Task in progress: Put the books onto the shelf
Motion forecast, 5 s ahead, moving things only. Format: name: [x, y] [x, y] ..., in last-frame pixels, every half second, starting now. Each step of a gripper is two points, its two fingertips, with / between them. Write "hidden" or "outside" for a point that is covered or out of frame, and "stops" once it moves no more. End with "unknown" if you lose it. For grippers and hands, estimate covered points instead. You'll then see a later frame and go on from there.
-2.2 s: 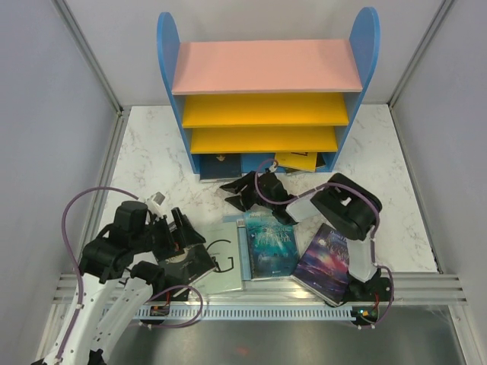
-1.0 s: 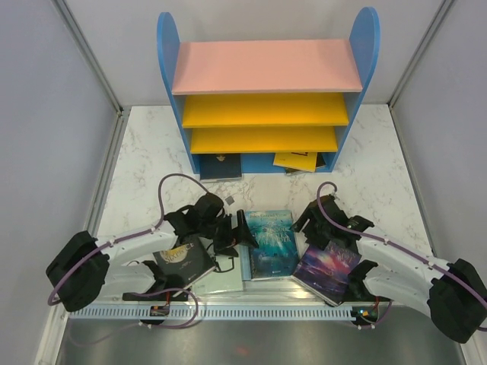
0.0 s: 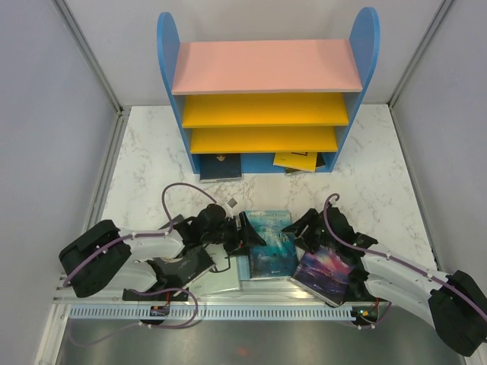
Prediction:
teal ocean-cover book: [271, 244] [265, 241] [243, 216] [231, 210] [230, 207] [229, 198] [227, 180] [223, 168] [217, 160] [219, 162] [218, 172]
robot's left gripper: [253, 251]/[266, 243] [263, 249]/[266, 247] [237, 221]/[239, 217] [229, 216]/[229, 211] [227, 214]/[226, 209] [201, 216]/[216, 203] [190, 229]/[209, 218] [189, 231]/[209, 221] stops
robot's right gripper: [283, 233]/[291, 243] [278, 238]/[285, 247] [267, 222]/[279, 236] [255, 217]/[266, 232] [243, 217]/[244, 221] [243, 206]/[244, 210] [238, 186]/[239, 190] [234, 179]/[235, 184] [225, 170]/[226, 174] [229, 172]/[231, 186] [225, 188]/[226, 196]

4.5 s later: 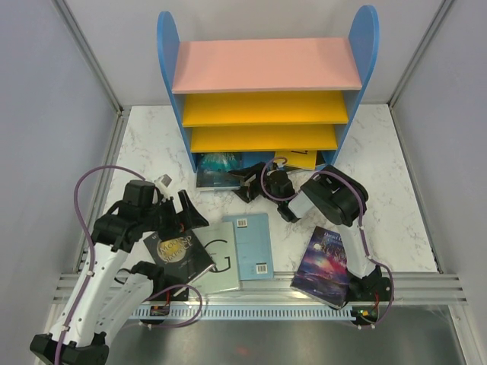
teal ocean-cover book: [219, 163] [218, 173] [218, 173] [218, 173] [219, 168] [221, 159] stops
robot's left gripper: [187, 233]/[207, 223] [188, 232]/[208, 222] [188, 231]/[208, 222] [188, 233]/[209, 223] [186, 239]/[207, 229] [186, 250]/[207, 241] [186, 252]/[206, 244] stops
robot's right gripper: [229, 174]/[231, 188] [225, 188]/[226, 195] [221, 190]/[223, 192] [225, 212]/[225, 212] [216, 201]/[216, 201] [222, 187]/[222, 187] [221, 184]/[221, 184] [223, 182]/[223, 182] [228, 187]/[228, 187] [233, 193]/[233, 193] [227, 185]/[227, 185]

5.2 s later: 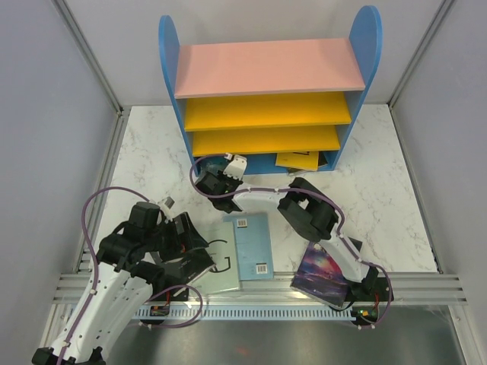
teal ocean-cover book: [223, 157] [223, 151] [222, 145] stops
pale green G book: [213, 258] [213, 258] [213, 258] [213, 258] [213, 258] [213, 258] [215, 257] [233, 232] [240, 204] [235, 198] [235, 192]
robot's left gripper: [187, 253]/[207, 244] [187, 253]/[207, 244] [187, 253]/[207, 244] [186, 253]/[207, 243] [184, 248]/[206, 236] [186, 250]/[208, 236] [187, 248]/[209, 234] [195, 219]/[215, 207] [218, 201]/[229, 192] [229, 197]/[229, 194] [229, 193]/[229, 191]
robot's right gripper: [228, 181]/[228, 181] [232, 167]/[232, 167] [220, 165]/[220, 165] [220, 159]/[220, 159] [232, 197]/[255, 198] [227, 244]/[244, 250] [218, 262]/[221, 264] [242, 236]/[245, 237] [242, 209]/[244, 210] [241, 204]/[242, 205] [243, 197]/[248, 207]

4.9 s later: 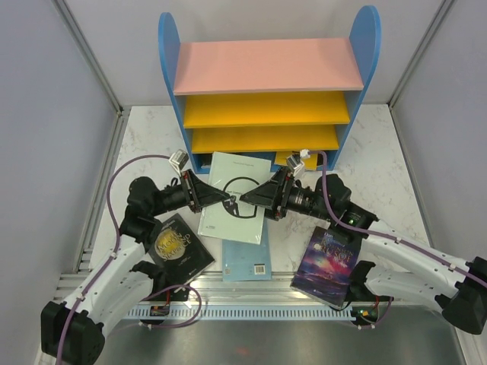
pale green G book: [235, 197] [232, 169] [229, 162] [229, 153] [231, 129] [224, 107] [218, 102] stops
robot's left gripper: [229, 196]/[229, 194] [226, 170]/[226, 167] [223, 163]/[223, 159] [223, 169]/[223, 156] [217, 175]/[222, 160] [207, 188]/[214, 176] [204, 191]/[213, 179] [203, 198]/[216, 184] [204, 237]/[222, 222] [216, 253]/[238, 244] [234, 263]/[251, 251]
robot's right gripper: [241, 198]/[246, 207] [256, 193]/[257, 205] [248, 179]/[249, 184] [256, 171]/[257, 173] [261, 142]/[263, 145] [235, 119]/[237, 122] [236, 122]/[241, 141] [239, 137]/[246, 150] [273, 229]/[290, 236] [274, 244]/[290, 250] [250, 251]/[261, 257]

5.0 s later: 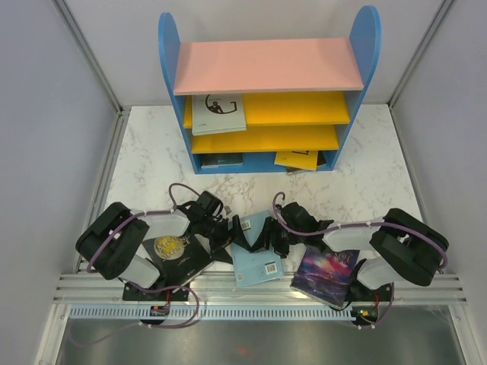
light blue book: [254, 249] [250, 231] [245, 213] [241, 205] [237, 197] [231, 184] [226, 176] [222, 164] [220, 140] [221, 110] [212, 106]
robot's left gripper: [234, 263]/[251, 251] [225, 234]/[245, 227] [225, 216]/[241, 209] [233, 201]/[234, 200] [224, 193]/[225, 192] [222, 183]/[223, 182] [216, 178]/[217, 176] [213, 167]/[214, 165] [208, 166]/[218, 154] [202, 175]/[215, 161] [198, 182]/[212, 168]
robot's right gripper: [251, 251]/[261, 257] [266, 245]/[268, 246] [247, 213]/[248, 214] [241, 205]/[241, 206] [238, 206]/[238, 217] [243, 202]/[244, 207] [243, 196]/[244, 200] [241, 187]/[241, 187] [241, 156]/[241, 156] [238, 123]/[238, 123] [232, 114]/[232, 118]

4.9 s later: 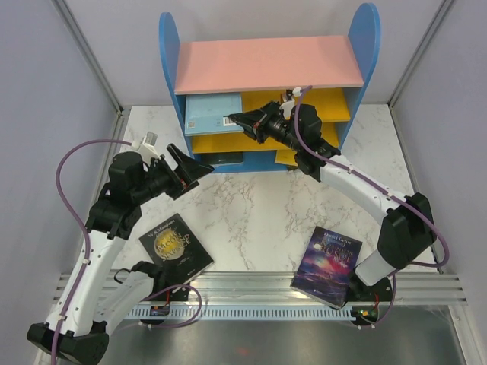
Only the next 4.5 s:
light blue book: [214, 102] [209, 117] [209, 117] [209, 117] [209, 115] [210, 104] [212, 97] stops
robot's left gripper: [198, 181]/[212, 167] [198, 183]/[212, 169] [198, 185]/[212, 171] [198, 186]/[212, 172] [194, 187]/[209, 173] [191, 188]/[207, 175] [190, 190]/[206, 177] [182, 197]/[201, 184] [166, 227]/[189, 210] [162, 240]/[184, 222]
robot's right gripper: [232, 118]/[232, 118] [233, 113]/[235, 126] [241, 135]/[243, 147] [223, 163]/[224, 165] [213, 155]/[214, 156] [211, 138]/[212, 139] [212, 134]/[212, 134] [222, 182]/[229, 187] [225, 256]/[244, 259] [201, 258]/[217, 263]

